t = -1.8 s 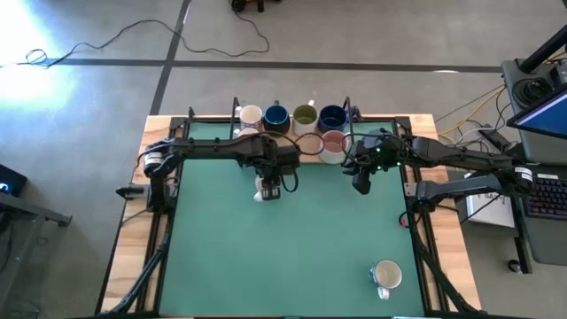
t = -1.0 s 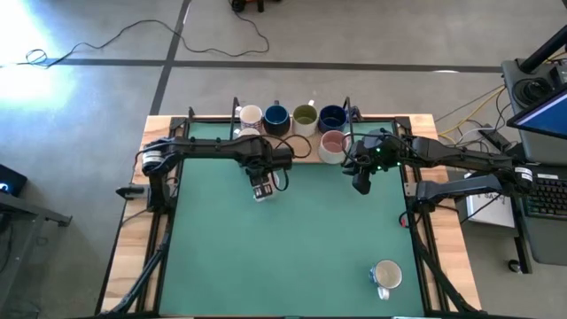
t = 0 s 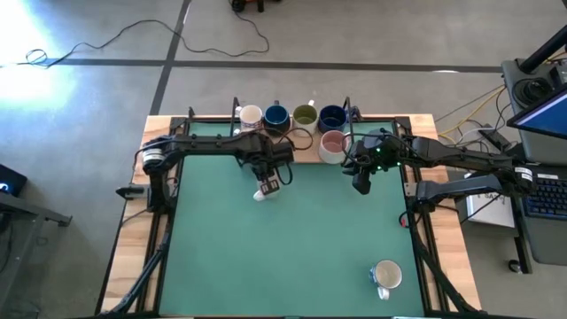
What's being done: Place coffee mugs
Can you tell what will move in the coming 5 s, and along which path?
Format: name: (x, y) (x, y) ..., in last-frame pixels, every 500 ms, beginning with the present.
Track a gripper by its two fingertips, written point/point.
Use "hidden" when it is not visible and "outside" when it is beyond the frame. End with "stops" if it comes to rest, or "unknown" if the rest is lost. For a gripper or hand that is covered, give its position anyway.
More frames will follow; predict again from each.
white mug: (268, 184) (275, 171) (274, 161) (274, 151) (274, 148) (275, 147) (276, 146) (276, 145) hidden hidden hidden
robot's left gripper: (265, 172)/(266, 172) (272, 158)/(273, 158) (274, 146)/(274, 146) (271, 137)/(271, 138) (269, 133)/(270, 133) (269, 133)/(269, 134) (271, 131)/(272, 134) (272, 128)/(274, 131) (279, 159)/(280, 162) (279, 155)/(280, 158) (279, 151)/(280, 154)

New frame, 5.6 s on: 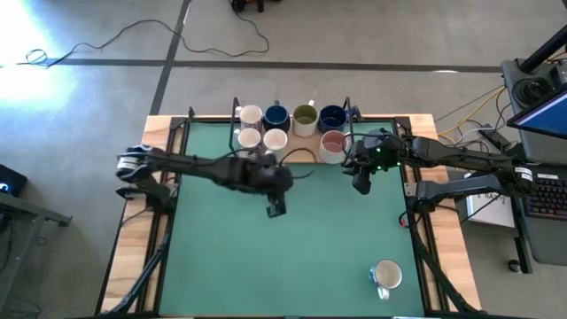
blue patterned mug with white handle: (385, 276) (385, 276) (385, 276) (385, 276) (385, 276) (385, 276) (385, 276) (383, 274) (374, 262) (362, 243) (346, 211)
robot's left gripper: (286, 183)/(286, 186) (293, 202)/(293, 206) (287, 205)/(286, 208) (286, 212)/(286, 215) (274, 208)/(273, 211) (277, 217)/(277, 220) (288, 229)/(287, 232) (294, 230)/(294, 234) (293, 231)/(293, 233) (290, 229)/(289, 232) (278, 216)/(278, 219)
robot's right gripper: (341, 171)/(342, 167) (341, 171)/(341, 167) (336, 166)/(337, 163) (332, 174)/(333, 172) (346, 202)/(348, 201) (365, 256)/(368, 251) (385, 272)/(386, 266) (386, 266)/(386, 261) (383, 272)/(382, 269) (369, 251)/(369, 251) (336, 199)/(336, 198)

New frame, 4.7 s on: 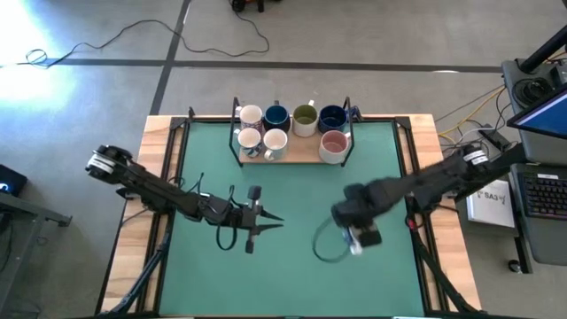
blue patterned mug with white handle: (357, 236) (338, 195) (322, 161) (315, 155) (311, 151) (309, 148) stops
robot's left gripper: (285, 222)/(285, 225) (271, 204)/(271, 206) (255, 183)/(256, 185) (256, 188)/(256, 191) stops
robot's right gripper: (354, 230)/(354, 230) (327, 179)/(327, 178) (310, 151)/(310, 150) (303, 145)/(303, 145) (299, 144)/(299, 144) (299, 139)/(298, 139) (299, 140)/(298, 139) (298, 140)/(297, 139) (297, 142)/(297, 141) (297, 141)/(295, 139) (297, 139)/(295, 136)

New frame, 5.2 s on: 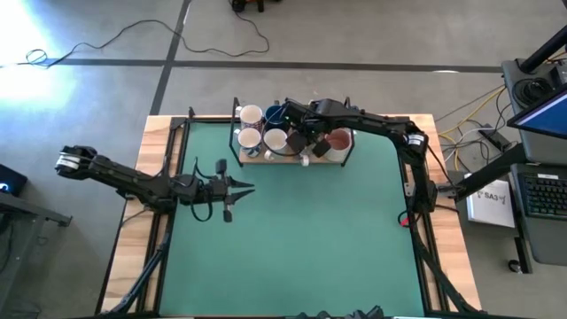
robot's left gripper: (255, 186)/(255, 189) (254, 183)/(254, 186) (253, 182)/(254, 185) (250, 180)/(251, 182) (239, 183)/(240, 186) (236, 183)/(236, 185) (235, 184)/(236, 186) (236, 185)/(237, 188) (237, 185)/(237, 188) (236, 185)/(236, 187) (225, 175)/(225, 177)
robot's right gripper: (298, 136)/(296, 134) (298, 133)/(296, 130) (298, 135)/(296, 132) (316, 143)/(316, 140) (321, 155)/(321, 152) (323, 178)/(323, 175) (328, 184)/(328, 181) (335, 190)/(335, 187) (338, 192)/(338, 189) (338, 192)/(338, 189) (343, 185)/(343, 182)

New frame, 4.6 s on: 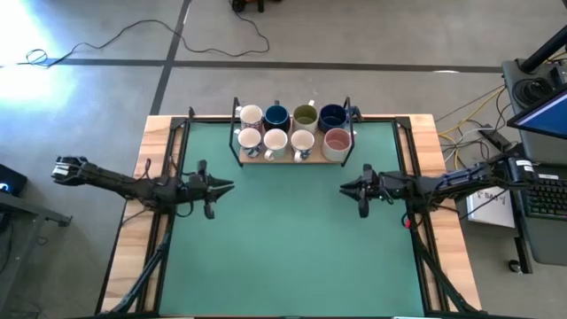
robot's left gripper: (234, 183)/(235, 185) (221, 173)/(222, 175) (209, 165)/(209, 168) stops
robot's right gripper: (338, 191)/(338, 188) (346, 182)/(345, 180) (360, 173)/(360, 170) (382, 165)/(381, 162) (389, 163)/(388, 160) stops

